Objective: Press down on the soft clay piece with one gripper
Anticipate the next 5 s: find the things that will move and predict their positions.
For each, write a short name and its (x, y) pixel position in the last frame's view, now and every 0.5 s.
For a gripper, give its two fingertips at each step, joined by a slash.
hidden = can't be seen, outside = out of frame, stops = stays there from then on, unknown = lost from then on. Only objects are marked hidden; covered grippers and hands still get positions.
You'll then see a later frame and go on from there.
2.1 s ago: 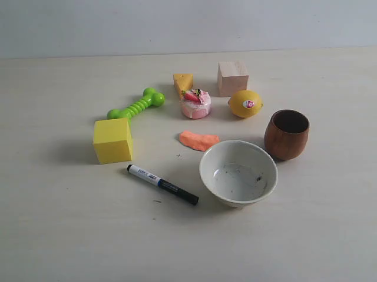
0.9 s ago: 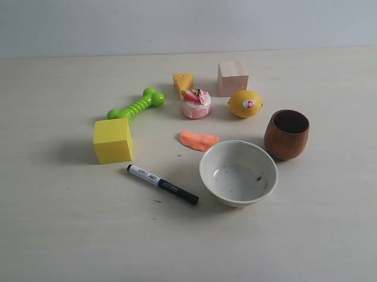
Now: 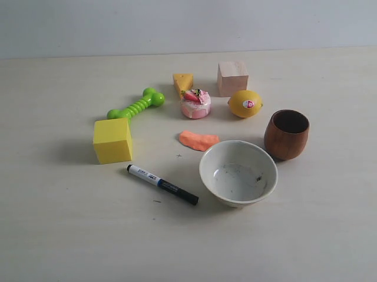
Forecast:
black robot gripper: outside outside outside outside (205, 93)/(208, 93) (208, 87)/(211, 87) (207, 88)/(209, 88) (187, 118)/(190, 118) (196, 124)/(199, 124) (210, 126)/(213, 126) (205, 132)/(208, 132)

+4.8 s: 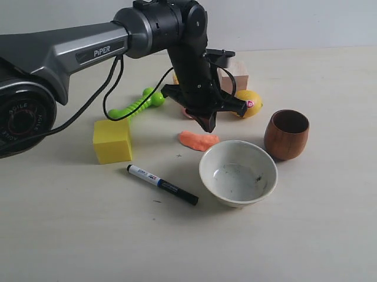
black robot gripper: (208, 132)/(211, 132) (201, 131)/(204, 131) (200, 132)/(203, 132) (196, 130)/(198, 130) (191, 137)/(193, 137) (195, 139)/(197, 139) (194, 138)/(196, 138) (192, 142)/(195, 142) stops

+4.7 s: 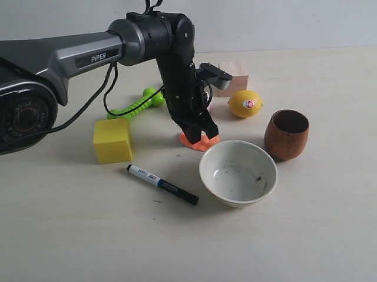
orange soft clay piece: (199, 140) (199, 140) (199, 140) (199, 140) (196, 139) (185, 132) stops
black robot gripper: (192, 143)/(194, 143) (192, 144)/(194, 144) (192, 144)/(194, 144) (192, 143)/(194, 143) (190, 143)/(192, 143) (181, 136)/(184, 136) (186, 137)/(189, 137) (181, 129)/(184, 129) outside outside outside

